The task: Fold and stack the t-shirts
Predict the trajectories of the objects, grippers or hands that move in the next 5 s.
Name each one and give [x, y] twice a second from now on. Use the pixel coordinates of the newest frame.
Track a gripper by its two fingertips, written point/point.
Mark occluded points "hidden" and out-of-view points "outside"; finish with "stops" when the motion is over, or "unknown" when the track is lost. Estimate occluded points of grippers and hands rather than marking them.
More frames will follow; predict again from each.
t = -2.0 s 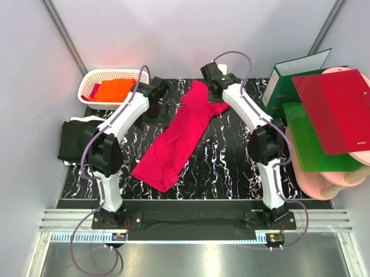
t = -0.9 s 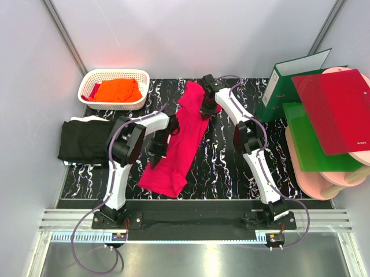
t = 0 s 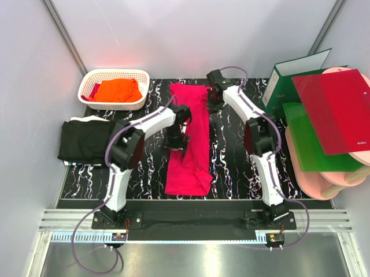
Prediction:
robot's left gripper: [169, 160]/[182, 161] [161, 157]/[181, 159] [151, 164]/[171, 164] [150, 178]/[164, 178] [163, 185]/[182, 193] [168, 184]/[185, 195] [173, 181]/[189, 192] [181, 185]/[181, 186] [180, 178]/[193, 187] [188, 185]/[190, 186] [181, 186]/[181, 186]
robot's right gripper: [210, 113]/[210, 113] [215, 154]/[228, 160] [212, 182]/[221, 190] [204, 184]/[205, 184] [205, 184]/[206, 185] [201, 179]/[216, 187] [209, 179]/[210, 180] [210, 180]/[210, 180] stops

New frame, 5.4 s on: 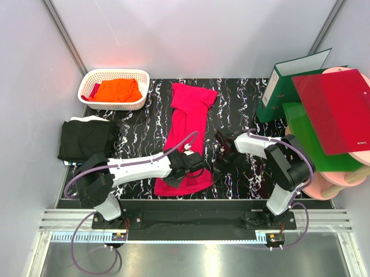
crimson t-shirt: [187, 141] [186, 143] [185, 144] [184, 144] [183, 144] [182, 144] [182, 144] [182, 145] [182, 144] [185, 139] [189, 133]
robot's left gripper: [169, 183]/[169, 183] [161, 189]/[161, 189] [156, 182]/[173, 195] [143, 151]/[164, 156] [137, 150]/[159, 153] [139, 149]/[160, 152] [149, 143]/[170, 146] [162, 128]/[178, 130] [155, 129]/[170, 128] [153, 135]/[168, 134] [153, 135]/[171, 132]
robot's right gripper: [213, 181]/[213, 181] [214, 183]/[214, 183] [217, 184]/[217, 184] [204, 172]/[204, 172] [187, 193]/[187, 193] [186, 198]/[205, 200] [200, 138]/[218, 141] [194, 125]/[210, 127] [205, 113]/[205, 113] [206, 103]/[206, 103] [208, 95]/[223, 100]

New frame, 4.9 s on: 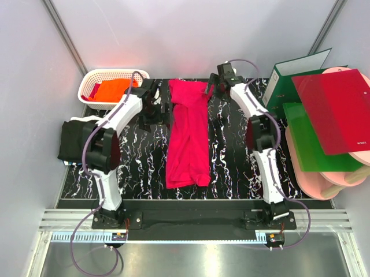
crimson t-shirt: [189, 133] [189, 133] [189, 133] [189, 131] [189, 122] [189, 116] [189, 112] [189, 110] stops
robot's left gripper: [152, 132]/[170, 129] [159, 175]/[176, 168] [166, 190]/[181, 181] [169, 188]/[184, 180] [176, 176]/[176, 176] [182, 140]/[182, 140] [177, 129]/[178, 128] [169, 129]/[185, 122] [171, 133]/[177, 131] [172, 137]/[172, 137] [171, 139]/[171, 139]
robot's right gripper: [206, 94]/[220, 99] [212, 149]/[223, 156] [214, 174]/[225, 183] [198, 173]/[208, 181] [194, 167]/[194, 167] [190, 142]/[190, 142] [197, 130]/[197, 130] [194, 116]/[207, 121] [205, 111]/[205, 111] [203, 139]/[203, 139] [195, 116]/[195, 116]

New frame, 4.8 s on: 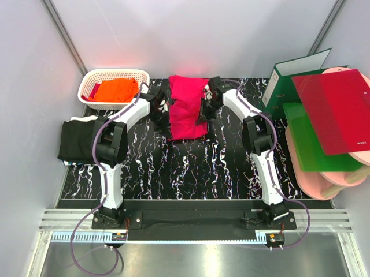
crimson t-shirt: [188, 107] [188, 107] [188, 107] [188, 107] [188, 107] [188, 107] [188, 107] [190, 108] [191, 108] [192, 113] [192, 121]
robot's left gripper: [172, 138]/[172, 138] [171, 140]/[171, 140] [158, 141]/[175, 136] [156, 140]/[172, 135] [153, 141]/[169, 135] [152, 141]/[169, 135] [155, 139]/[171, 133] [167, 138]/[180, 129] [181, 137]/[181, 137] [178, 153]/[178, 153] [178, 149]/[178, 149]
robot's right gripper: [196, 124]/[196, 124] [199, 117]/[199, 117] [197, 111]/[212, 116] [195, 105]/[207, 110] [198, 113]/[199, 113] [203, 109]/[204, 110] [203, 116]/[216, 121] [201, 130]/[212, 137] [198, 133]/[198, 133] [204, 149]/[204, 149] [205, 149]/[205, 149]

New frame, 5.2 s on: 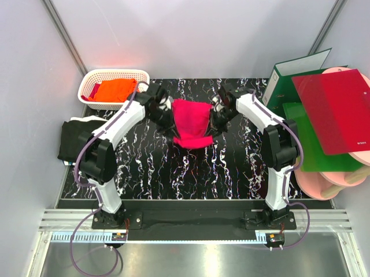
crimson t-shirt: [192, 123] [193, 120] [195, 111] [198, 100] [198, 100] [198, 100] [199, 99] [195, 116] [191, 133] stops
robot's left gripper: [179, 138]/[179, 138] [188, 123]/[189, 123] [186, 103]/[190, 95] [189, 109]/[194, 94] [183, 109]/[191, 97] [174, 137]/[187, 127] [190, 120]/[196, 114] [189, 130]/[189, 129] [168, 160]/[183, 150] [160, 144]/[177, 137] [165, 134]/[179, 129]
robot's right gripper: [205, 140]/[205, 140] [205, 121]/[205, 121] [204, 112]/[204, 112] [208, 99]/[213, 102] [212, 93]/[227, 99] [215, 104]/[231, 110] [211, 100]/[227, 106] [211, 100]/[226, 106] [209, 110]/[225, 116] [203, 123]/[214, 129] [202, 126]/[210, 132]

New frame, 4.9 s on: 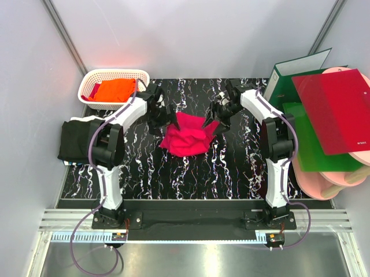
robot's left gripper: [163, 136]/[179, 129] [173, 129]/[174, 129] [174, 125]/[175, 125] [166, 121]/[173, 115] [156, 131]/[170, 121] [155, 136]/[169, 126] [154, 122]/[169, 112] [158, 135]/[172, 126] [174, 131]/[176, 130] [169, 127]/[182, 119] [166, 123]/[178, 113]
robot's right gripper: [202, 128]/[212, 135] [201, 128]/[208, 134] [198, 124]/[208, 131] [197, 123]/[207, 130] [199, 124]/[211, 130] [188, 119]/[200, 123] [190, 117]/[191, 118] [191, 116]/[191, 116] [191, 114]/[191, 114] [193, 117]/[193, 117] [193, 114]/[194, 114]

